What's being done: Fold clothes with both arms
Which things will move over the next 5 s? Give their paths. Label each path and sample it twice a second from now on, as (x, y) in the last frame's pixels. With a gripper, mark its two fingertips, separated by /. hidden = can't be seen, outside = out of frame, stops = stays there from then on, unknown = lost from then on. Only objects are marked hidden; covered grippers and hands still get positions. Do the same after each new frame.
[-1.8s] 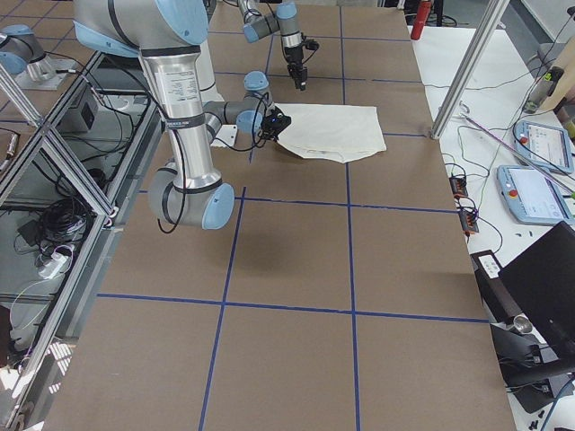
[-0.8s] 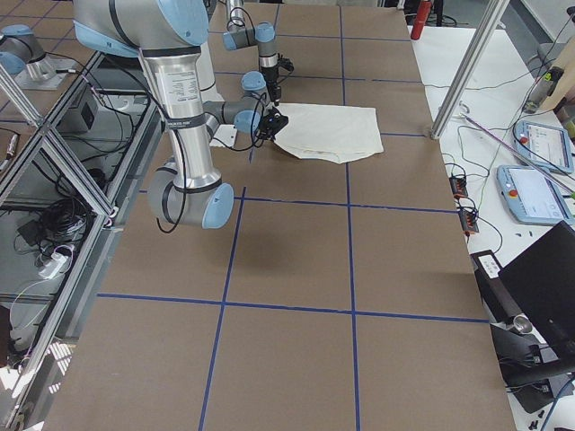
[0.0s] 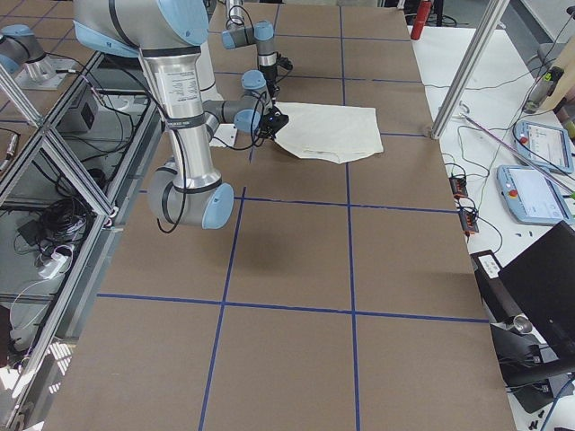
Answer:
robot's left gripper: (274, 105)/(274, 105) (265, 88)/(265, 88) (277, 88)/(277, 88) (303, 89)/(303, 89) (323, 93)/(324, 93) (339, 96)/(339, 96) (350, 96)/(350, 96) (358, 91)/(360, 93) (347, 88)/(349, 89) (323, 106)/(323, 106) (328, 107)/(328, 108)
robot's right gripper: (274, 139)/(273, 139) (267, 129)/(266, 130) (289, 118)/(288, 119) (318, 120)/(317, 120) (340, 127)/(340, 127) (351, 134)/(350, 135) (354, 144)/(353, 145) (359, 142)/(350, 151) (359, 132)/(345, 147) (351, 133)/(338, 148) (351, 133)/(337, 148)

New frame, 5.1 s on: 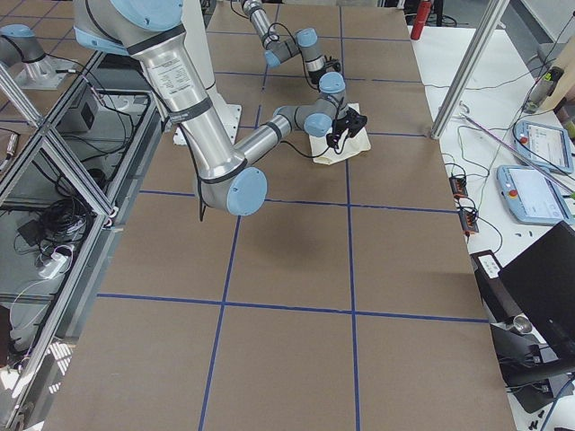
robot's left gripper: (329, 107)/(329, 107) (333, 92)/(333, 92) (326, 73)/(326, 73) (341, 39)/(341, 39) (355, 8)/(354, 9) outside/(349, 5) outside/(339, 4) outside/(337, 1) outside outside outside
robot's right gripper: (352, 133)/(337, 148) (350, 133)/(336, 148) (349, 152)/(335, 168) (343, 201)/(334, 224) (324, 250)/(321, 279) (316, 257)/(314, 287) (307, 262)/(306, 291) (302, 260)/(303, 289) (303, 254)/(304, 283) (295, 264)/(293, 294) (289, 270)/(287, 301)

